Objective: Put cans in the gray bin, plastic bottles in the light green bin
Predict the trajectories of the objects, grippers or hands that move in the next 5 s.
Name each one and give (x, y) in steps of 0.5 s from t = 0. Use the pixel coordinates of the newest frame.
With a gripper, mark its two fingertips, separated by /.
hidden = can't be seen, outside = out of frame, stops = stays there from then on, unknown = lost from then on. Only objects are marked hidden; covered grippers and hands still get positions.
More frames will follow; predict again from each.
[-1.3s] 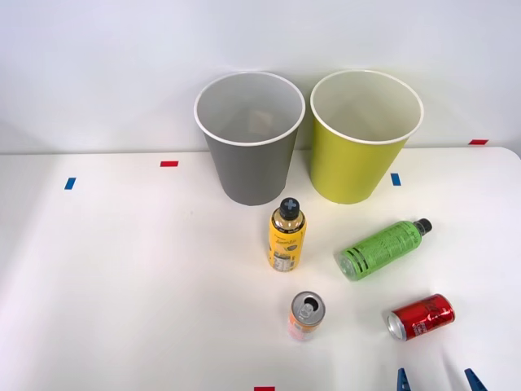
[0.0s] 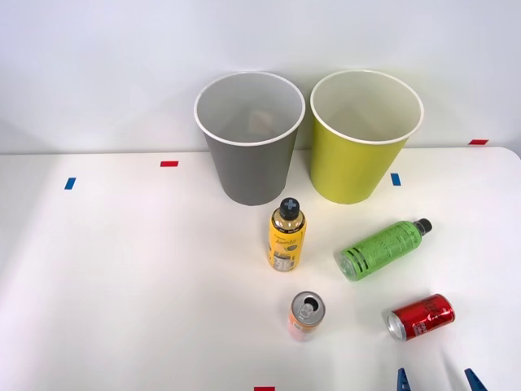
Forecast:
robot's right gripper: (405, 373)/(466, 374) (405, 373)/(466, 374) (405, 373)/(466, 374) (405, 373)/(466, 374) (405, 373)/(466, 374) (403, 375)/(463, 376) (423, 347)/(485, 353) (441, 323)/(498, 342) (457, 312)/(502, 352) (453, 301)/(477, 356) (447, 302)/(467, 366)

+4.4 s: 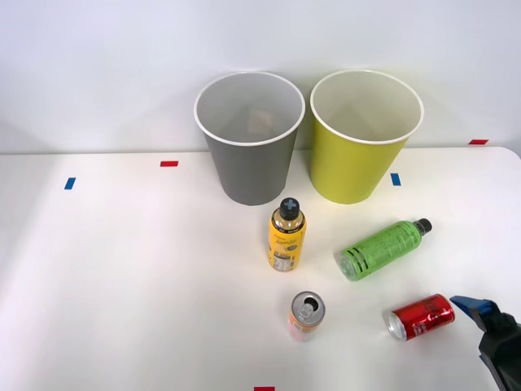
red soda can: (421, 317) (421, 317) (421, 317) (421, 317) (421, 317) (426, 315) (441, 309) (455, 303) (462, 277) (453, 232) (421, 181)
robot's right gripper: (456, 302)/(482, 356) (447, 299)/(467, 363) (436, 304)/(457, 368) (417, 290)/(435, 351) (414, 291)/(432, 349) (412, 294)/(429, 344) (422, 315)/(425, 323) (448, 311)/(449, 312) (462, 264)/(463, 265) (451, 219)/(452, 219) (418, 169)/(420, 169)

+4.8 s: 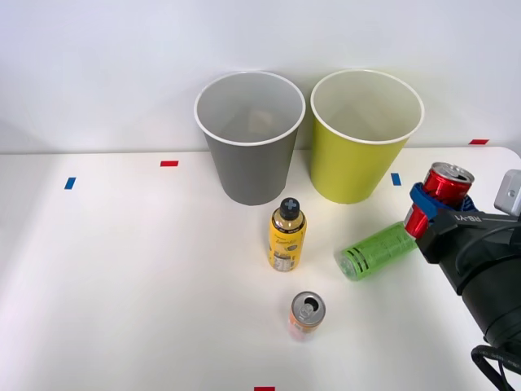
red soda can: (438, 202) (396, 149) (348, 120) (299, 93) (261, 76) (258, 120) hidden hidden hidden hidden hidden
robot's right gripper: (432, 187)/(434, 187) (389, 136)/(390, 135) (327, 90)/(329, 90) (271, 66)/(273, 66) (250, 58)/(254, 57) (232, 66)/(259, 60) (232, 77)/(281, 59) (272, 100)/(322, 83) (323, 138)/(370, 128) (361, 192)/(408, 183) (377, 232)/(428, 227)

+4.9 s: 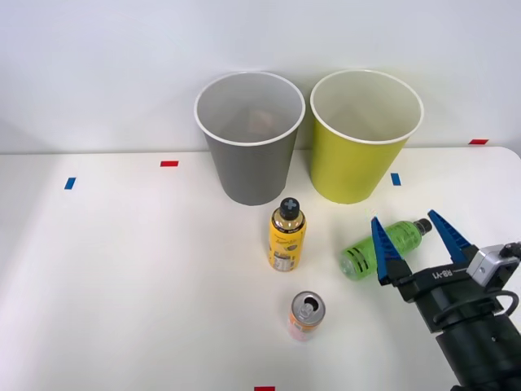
robot's right gripper: (378, 220)/(430, 214) (376, 243)/(422, 241) (374, 252)/(422, 253) (372, 258)/(420, 259) (369, 278)/(419, 274) (373, 306)/(427, 299) (402, 344)/(461, 340) (396, 357)/(457, 353) stops

